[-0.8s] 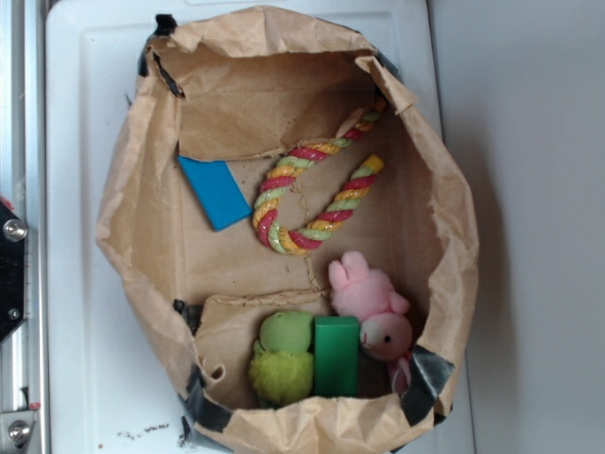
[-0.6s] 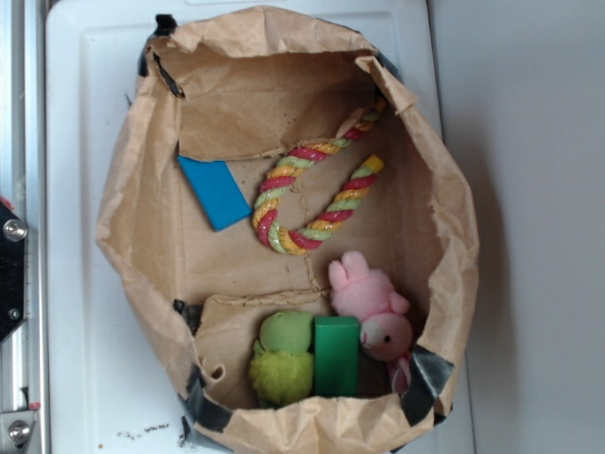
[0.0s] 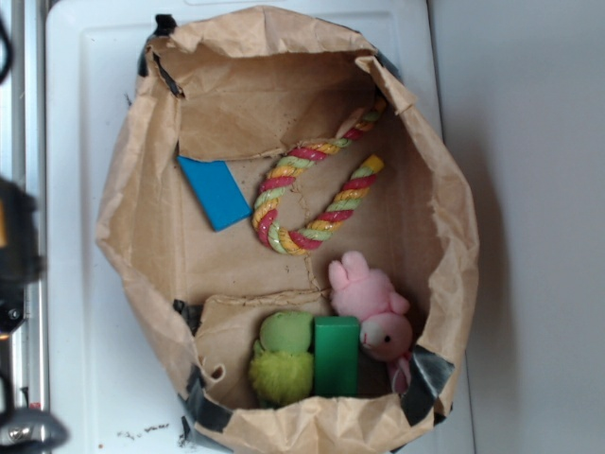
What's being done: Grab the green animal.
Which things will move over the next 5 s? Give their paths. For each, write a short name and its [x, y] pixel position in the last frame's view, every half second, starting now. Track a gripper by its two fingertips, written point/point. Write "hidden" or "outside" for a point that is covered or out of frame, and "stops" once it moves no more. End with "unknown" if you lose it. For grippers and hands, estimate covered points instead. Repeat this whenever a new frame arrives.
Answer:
black robot gripper: outside outside [203, 326]/[309, 301] [272, 310]/[372, 283] [241, 293]/[350, 274] [249, 329]/[358, 318] [251, 336]/[359, 326] [249, 338]/[358, 336] [244, 340]/[356, 350] [241, 342]/[354, 361] [238, 342]/[352, 367]

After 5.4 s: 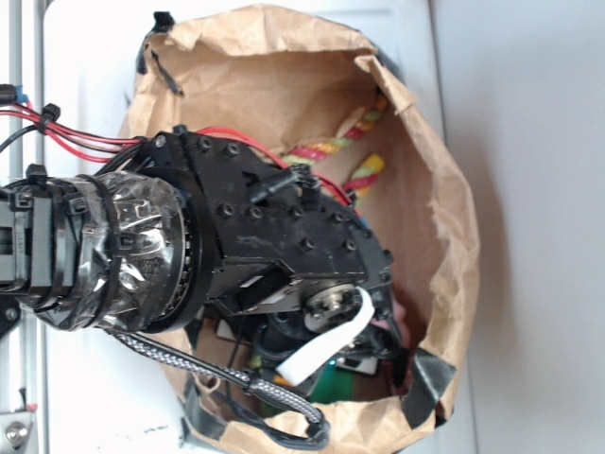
green plush animal: [283, 359] [283, 359] [281, 360] [275, 362] [271, 362] [268, 363] [268, 364] [266, 364] [257, 358] [251, 340] [252, 317]
black robot gripper: [233, 340]/[346, 373] [232, 340]/[343, 378] [234, 340]/[338, 380] [236, 343]/[327, 380] [238, 346]/[316, 381] [238, 349]/[307, 381] [238, 352]/[302, 380] [237, 351]/[299, 379] [225, 343]/[292, 366] [218, 332]/[285, 340] [221, 322]/[286, 310]

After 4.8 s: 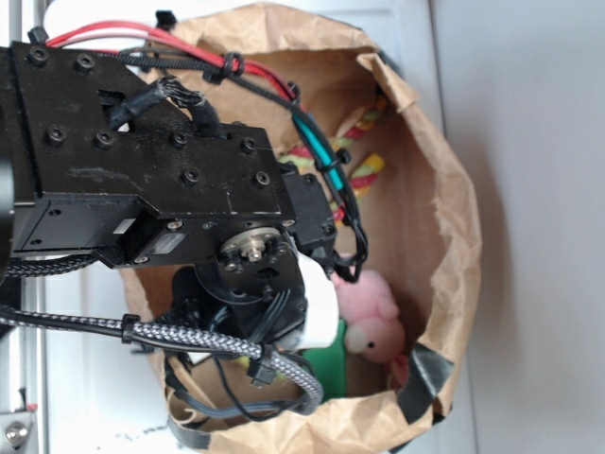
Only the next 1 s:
green plush animal: [250, 327] [263, 303] [304, 288]
black robot gripper: [217, 326]/[284, 323] [234, 315]/[295, 292] [278, 307]/[331, 270]

